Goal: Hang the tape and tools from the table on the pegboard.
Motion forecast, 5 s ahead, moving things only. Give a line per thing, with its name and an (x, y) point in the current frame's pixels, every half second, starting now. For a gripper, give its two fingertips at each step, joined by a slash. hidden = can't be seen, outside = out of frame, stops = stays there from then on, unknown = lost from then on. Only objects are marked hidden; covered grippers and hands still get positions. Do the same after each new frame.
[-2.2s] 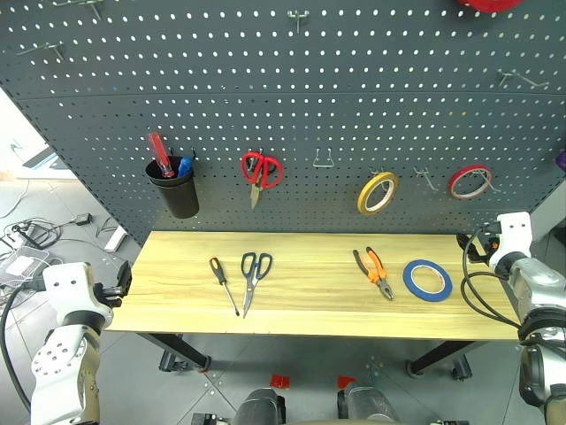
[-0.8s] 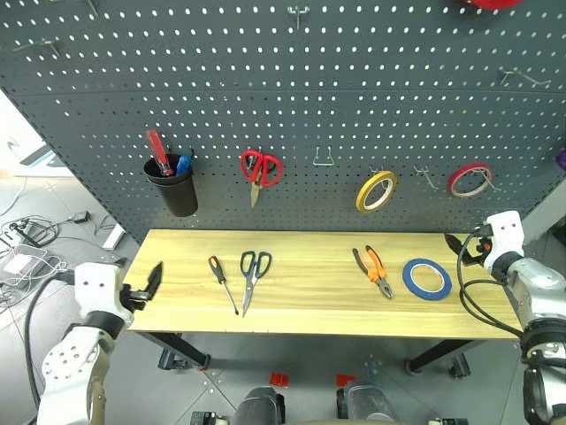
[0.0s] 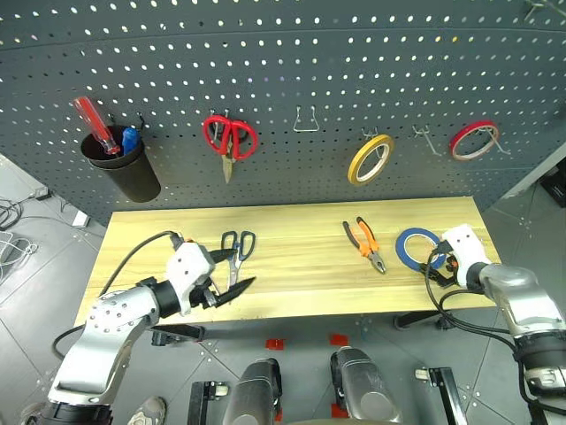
blue tape roll: (420, 249) (419, 243) (431, 228) (454, 175) (449, 121) (427, 118) (422, 112) (417, 110) (420, 111) (431, 112) (431, 115)
orange and black pliers: (365, 244) (365, 239) (366, 232) (365, 223) (358, 216) (357, 215) (354, 213) (351, 211) (336, 188) (275, 88) (279, 14)
blue-handled scissors: (236, 257) (232, 253) (229, 248) (225, 240) (218, 237) (218, 237) (215, 238) (212, 238) (213, 238) (221, 236) (221, 236)
orange and black screwdriver: (202, 264) (196, 260) (192, 253) (186, 246) (178, 245) (175, 245) (174, 246) (172, 246) (173, 246) (184, 241) (184, 242)
left gripper: (239, 250)/(256, 277) (275, 249)/(288, 280) (295, 243)/(308, 276) (305, 225)/(320, 258) (300, 205)/(317, 239) (260, 218)/(276, 249) (252, 237)/(265, 268) (250, 243)/(264, 274) (232, 232)/(252, 258) (204, 211)/(233, 231) (212, 175)/(244, 196)
right gripper: (419, 264)/(441, 244) (407, 256)/(420, 240) (417, 241)/(424, 232) (428, 197)/(440, 190) (404, 167)/(425, 157) (375, 201)/(412, 192) (352, 219)/(379, 204) (339, 216)/(361, 206) (328, 196)/(342, 190) (266, 106)/(285, 100) (270, 34)/(289, 27)

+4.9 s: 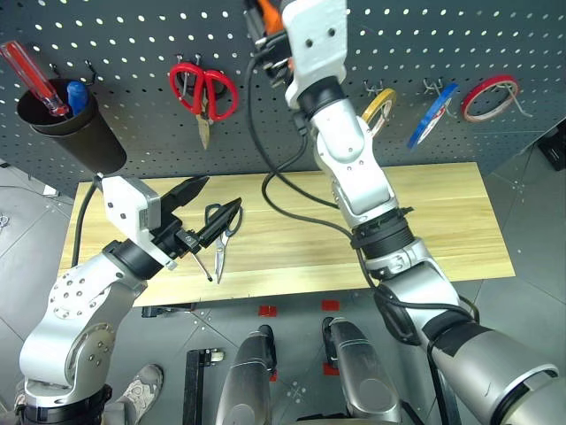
orange and black pliers: (276, 13) (287, 22) (285, 40) (305, 52) (313, 55) stops
blue-handled scissors: (222, 236) (219, 236) (220, 235) (223, 234) (225, 233) (224, 232) (227, 219) (245, 174) (190, 111) (203, 113) (212, 110)
left gripper: (210, 176)/(241, 197) (220, 171)/(252, 193) (219, 171)/(251, 192) (200, 188)/(236, 203) (186, 235)/(229, 241) (198, 238)/(238, 242) (219, 232)/(228, 232) (231, 194)/(241, 199) (185, 140)/(199, 146) (201, 138)/(213, 144) (210, 137)/(223, 142)
right gripper: (268, 34)/(287, 27) (276, 37)/(296, 30) (268, 58)/(296, 50) (266, 109)/(308, 98) (266, 222)/(290, 188) (263, 254)/(283, 216) (271, 239)/(293, 202) (282, 228)/(302, 175) (278, 205)/(301, 151) (269, 194)/(294, 140) (267, 188)/(293, 137)

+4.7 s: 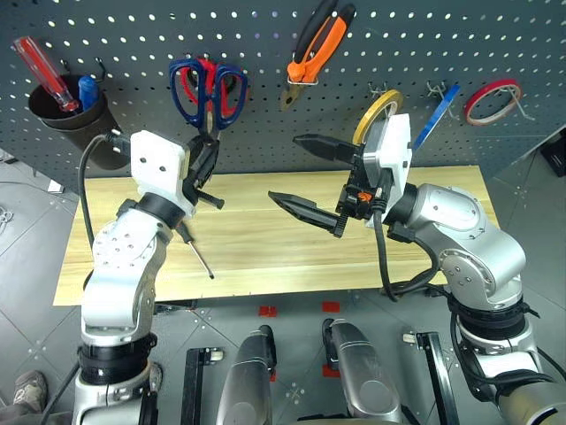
blue tape roll: (437, 117) (437, 117) (437, 117) (434, 117) (436, 117) (432, 116) (435, 117) (435, 119) (435, 121) (432, 124) (425, 133)
orange and black pliers: (315, 55) (316, 55) (316, 56) (314, 56) (317, 56) (311, 56) (315, 56) (317, 57) (318, 59) (317, 63) (315, 76)
blue-handled scissors: (207, 108) (216, 112) (225, 116) (214, 122) (215, 120) (209, 120) (211, 120) (213, 120) (214, 120) (217, 122) (221, 132)
orange and black screwdriver: (188, 240) (189, 240) (189, 239) (188, 240) (189, 239) (186, 237) (163, 242) (119, 174) (70, 89) (59, 64) (100, 108)
left gripper: (204, 135)/(218, 140) (214, 139)/(227, 143) (224, 143)/(236, 146) (202, 167)/(239, 168) (159, 220)/(197, 215) (169, 230)/(184, 226) (152, 227)/(165, 226) (110, 153)/(123, 153) (63, 61)/(77, 62) (18, 11)/(40, 4) (74, 81)/(125, 81)
right gripper: (268, 192)/(293, 139) (266, 185)/(293, 135) (265, 178)/(293, 132) (273, 181)/(306, 140) (262, 227)/(288, 190) (251, 235)/(275, 196) (260, 231)/(282, 192) (256, 213)/(279, 173) (247, 191)/(272, 149) (242, 178)/(268, 135) (260, 185)/(285, 147)

